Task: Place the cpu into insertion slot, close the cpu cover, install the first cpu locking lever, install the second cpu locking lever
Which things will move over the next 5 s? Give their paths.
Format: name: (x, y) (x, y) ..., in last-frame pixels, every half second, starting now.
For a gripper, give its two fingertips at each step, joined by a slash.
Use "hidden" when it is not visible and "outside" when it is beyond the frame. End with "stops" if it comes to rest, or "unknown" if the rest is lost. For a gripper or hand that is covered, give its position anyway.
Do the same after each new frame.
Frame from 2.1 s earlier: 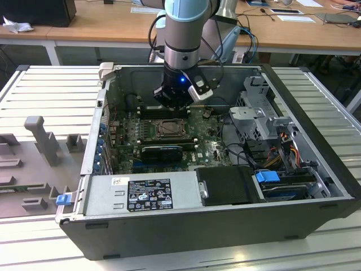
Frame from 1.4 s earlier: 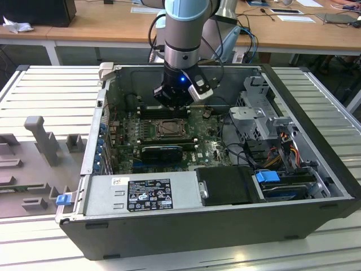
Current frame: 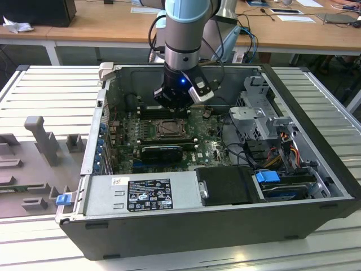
gripper: (177, 123)/(177, 123) (177, 123)/(177, 123) (177, 122)/(177, 122) (177, 122)/(177, 122) (177, 124)/(177, 124) (178, 126)/(177, 126) (178, 124)/(178, 124) (178, 127)/(178, 127) (179, 134)/(179, 134) (179, 139)/(179, 139) (175, 140)/(174, 140)

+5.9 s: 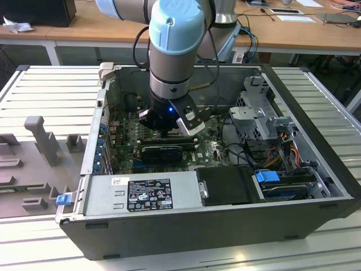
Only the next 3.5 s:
gripper: (166, 144)/(166, 144) (164, 144)/(164, 144) (164, 144)/(163, 144) (157, 145)/(157, 145) (157, 145)/(157, 145) (157, 146)/(156, 146) (156, 145)/(155, 145) (155, 141)/(155, 141)

